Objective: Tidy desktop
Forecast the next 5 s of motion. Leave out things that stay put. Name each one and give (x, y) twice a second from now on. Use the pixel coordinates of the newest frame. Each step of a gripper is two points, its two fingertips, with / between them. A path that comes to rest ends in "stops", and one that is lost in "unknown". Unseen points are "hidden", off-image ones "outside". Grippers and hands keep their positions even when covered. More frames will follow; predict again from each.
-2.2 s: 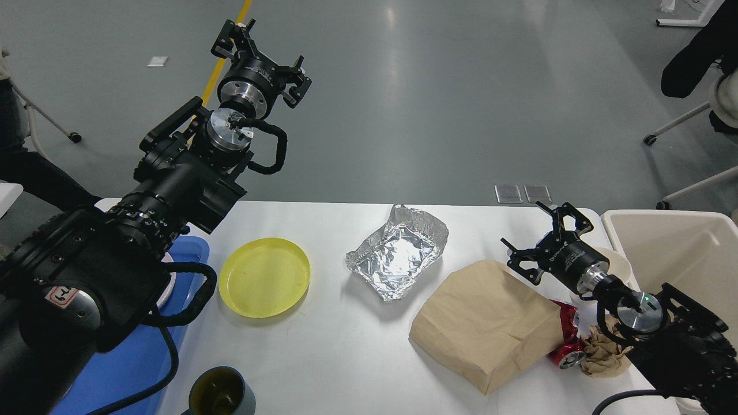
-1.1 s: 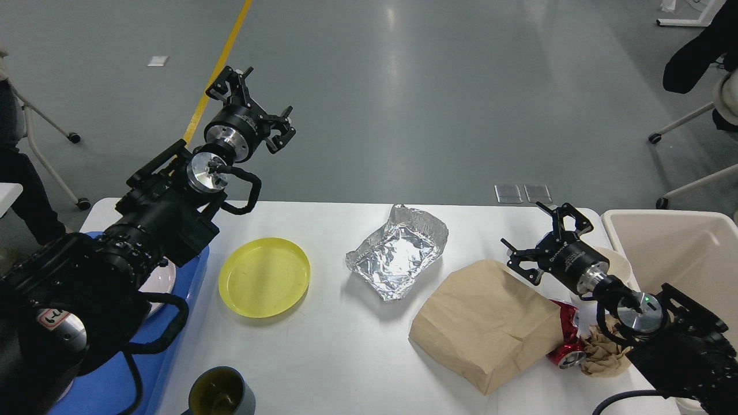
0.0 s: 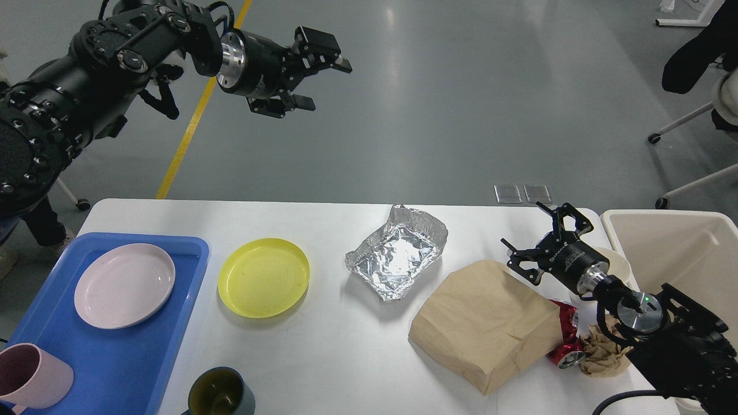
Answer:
dark green mug: (220, 393) (220, 393) (220, 393) (220, 393) (220, 393) (220, 394) (220, 395) (220, 398) (220, 402) (209, 411) (156, 393)
robot's left gripper: (354, 84)/(318, 114) (287, 212)/(235, 209) (250, 195)/(194, 192) (242, 260)/(182, 248) (225, 373)/(166, 356) (244, 365)/(190, 352) (264, 390)/(212, 382) (267, 398)/(220, 391) (249, 399)/(248, 398) outside (196, 408)/(196, 408)

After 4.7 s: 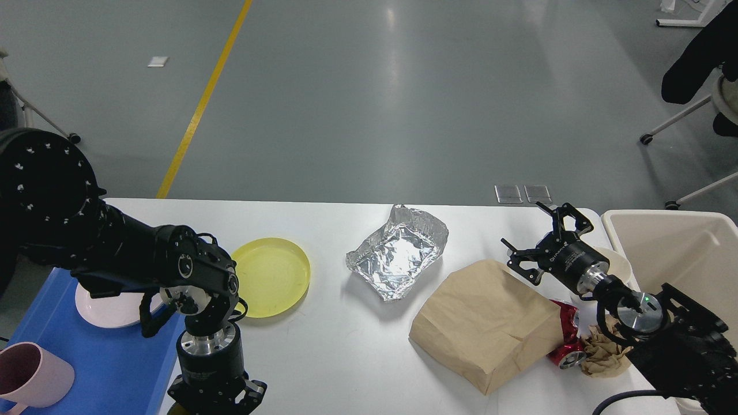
dark green mug: (203, 414) (122, 377) (102, 380) stops
robot's left gripper: outside (150, 375)/(150, 375) (132, 378)/(132, 378) (132, 371)/(132, 371) (155, 365)/(101, 371) (186, 262)/(127, 257) (298, 255)/(261, 224) (330, 276)/(294, 255) (322, 291)/(284, 279) (317, 301)/(291, 294) (301, 303)/(293, 300)

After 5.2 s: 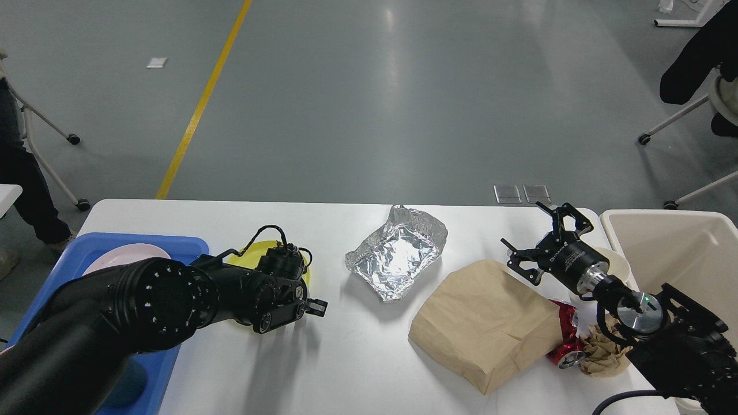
yellow plate: (264, 284) (248, 325) (276, 336) (276, 335) (276, 335) (276, 335) (276, 335) (276, 335) (276, 335) (276, 338) (272, 346)
robot's left gripper: (296, 305)/(296, 305) (295, 331)/(295, 331) (319, 323)/(319, 323) (322, 286)/(322, 286) (307, 264)/(259, 257) (176, 215)/(117, 208) (274, 263)/(224, 255) (342, 307)/(297, 310) (354, 331)/(312, 328) (348, 351)/(314, 344) (326, 352)/(315, 349)

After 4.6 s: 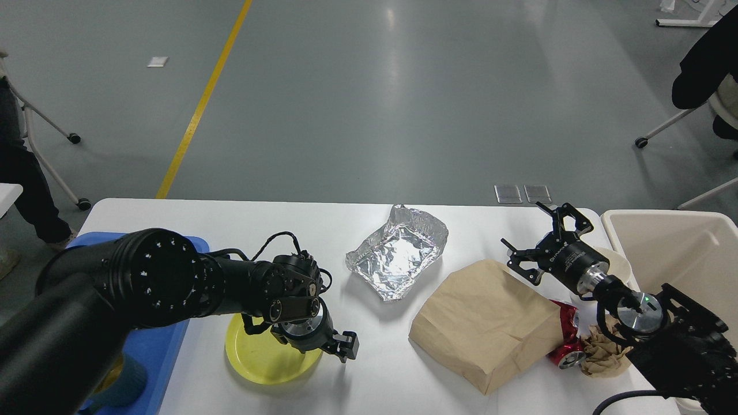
yellow plate: (276, 339) (270, 348) (261, 362) (252, 370) (258, 331) (166, 265) (83, 254) (94, 274) (98, 285) (106, 294) (108, 293)
robot's left gripper: (339, 354)/(313, 348) (319, 354)/(315, 353) (314, 361)/(314, 361) (305, 384)/(305, 384) (306, 321)/(306, 321) (197, 231)/(197, 231) (130, 246)/(130, 246) (135, 253)/(135, 253) (144, 265)/(144, 265) (149, 260)/(137, 262) (160, 245)/(125, 252)

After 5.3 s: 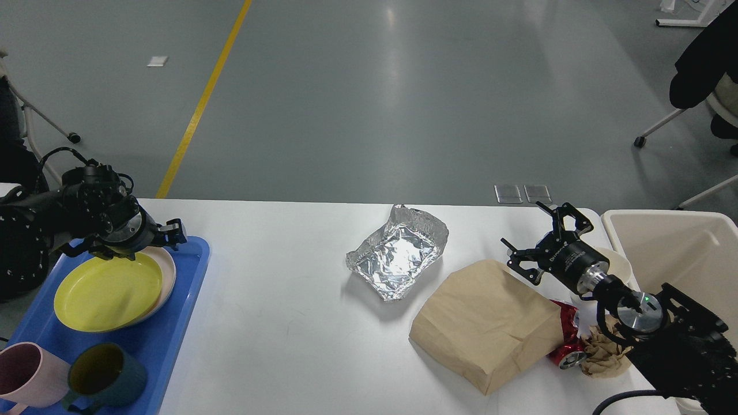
robot's left gripper: (182, 234)/(134, 245) (332, 23)/(304, 70) outside outside (290, 57)/(321, 98) (291, 156)/(319, 190) (271, 175)/(306, 202) (253, 175)/(292, 199) stops
robot's right gripper: (533, 204)/(502, 238) (533, 204)/(502, 238) (533, 204)/(502, 237) (533, 204)/(502, 237) (533, 204)/(502, 238) (533, 204)/(502, 238) (533, 204)/(502, 238) (533, 204)/(502, 238) (533, 204)/(502, 237) (533, 204)/(502, 238) (584, 181)/(548, 212)

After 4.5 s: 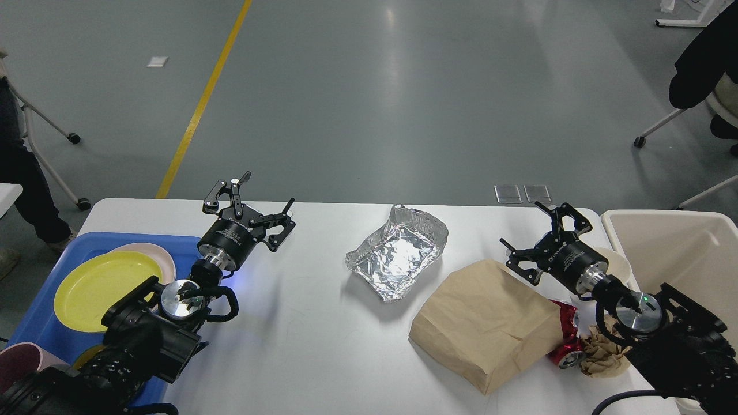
robot's right gripper: (532, 204)/(501, 238) (585, 181)/(548, 212) (577, 184)/(541, 215) (578, 191)/(542, 222) (577, 176)/(541, 208) (665, 212)/(639, 252) outside outside (722, 139)/outside (662, 178)/(726, 181) (617, 215)/(674, 220)

